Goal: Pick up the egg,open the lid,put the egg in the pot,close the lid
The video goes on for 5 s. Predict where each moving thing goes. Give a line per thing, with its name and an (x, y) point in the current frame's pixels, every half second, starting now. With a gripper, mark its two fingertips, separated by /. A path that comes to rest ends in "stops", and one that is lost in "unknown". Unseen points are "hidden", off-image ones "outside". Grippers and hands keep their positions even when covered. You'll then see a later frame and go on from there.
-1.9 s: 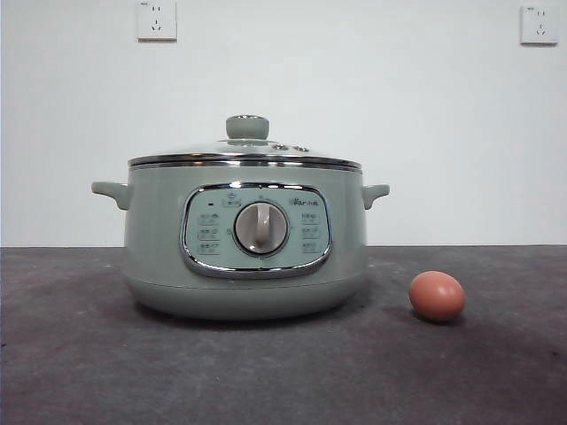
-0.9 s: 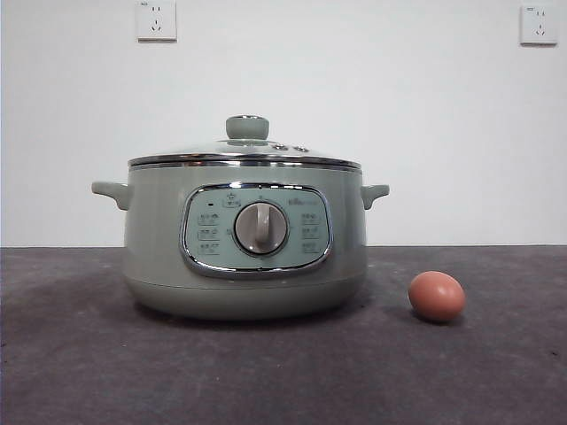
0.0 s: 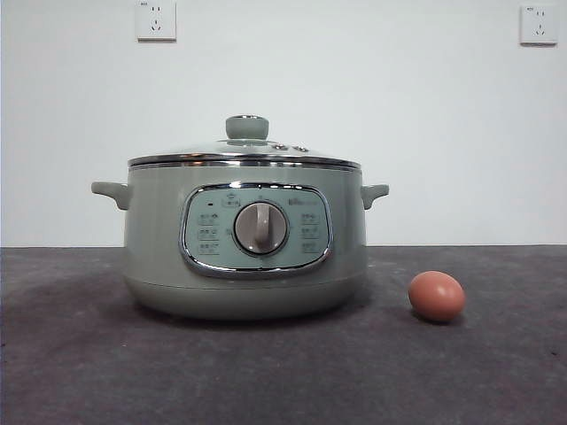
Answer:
glass pot lid with green knob: (245, 147) (245, 147) (245, 147) (245, 147) (245, 147) (245, 145) (243, 89) hidden hidden hidden hidden
brown egg: (437, 296) (437, 296) (437, 296) (437, 296) (437, 296) (437, 296) (437, 296) (437, 296) (437, 296) (438, 278) (442, 212)
left gripper: outside outside (205, 99)/(260, 81) (215, 134)/(271, 124) (227, 138)/(269, 132) (229, 136)/(268, 130) (223, 62)/(265, 58) outside outside outside outside
right gripper: outside outside outside outside outside outside outside outside (398, 262)/(473, 275) (402, 277)/(463, 281) (413, 209)/(467, 210)

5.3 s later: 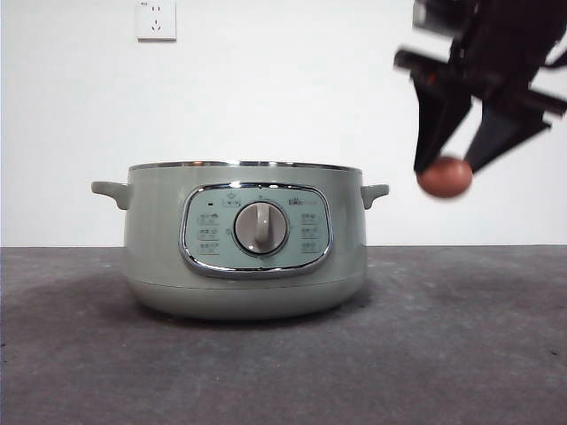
glass pot lid with green knob: hidden hidden hidden hidden hidden (149, 41) (185, 81) (233, 134) (241, 144) stops
brown egg: (445, 176) (314, 87) hidden hidden hidden hidden hidden hidden hidden hidden hidden
left gripper: outside outside outside outside outside outside outside (220, 117)/(257, 109) (229, 133)/(267, 126) (232, 135)/(269, 128) (227, 135)/(266, 128)
right gripper: (418, 173)/(469, 172) (292, 82)/(330, 92) (249, 212)/(287, 216) (238, 231)/(279, 236) outside outside outside outside outside outside outside

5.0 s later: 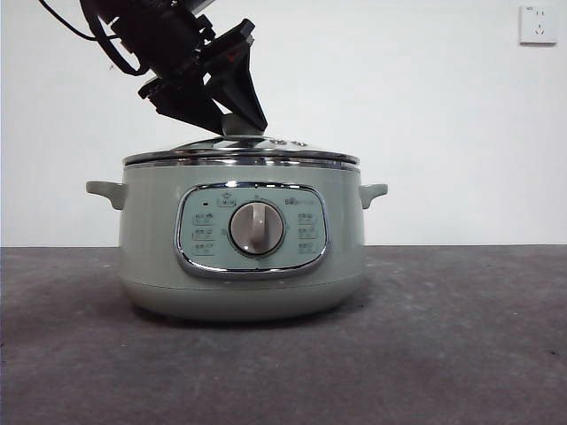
left gripper: (227, 135)/(266, 128) (226, 131)/(269, 123) (225, 126)/(274, 115) (196, 71)/(243, 41) outside outside outside outside outside outside outside

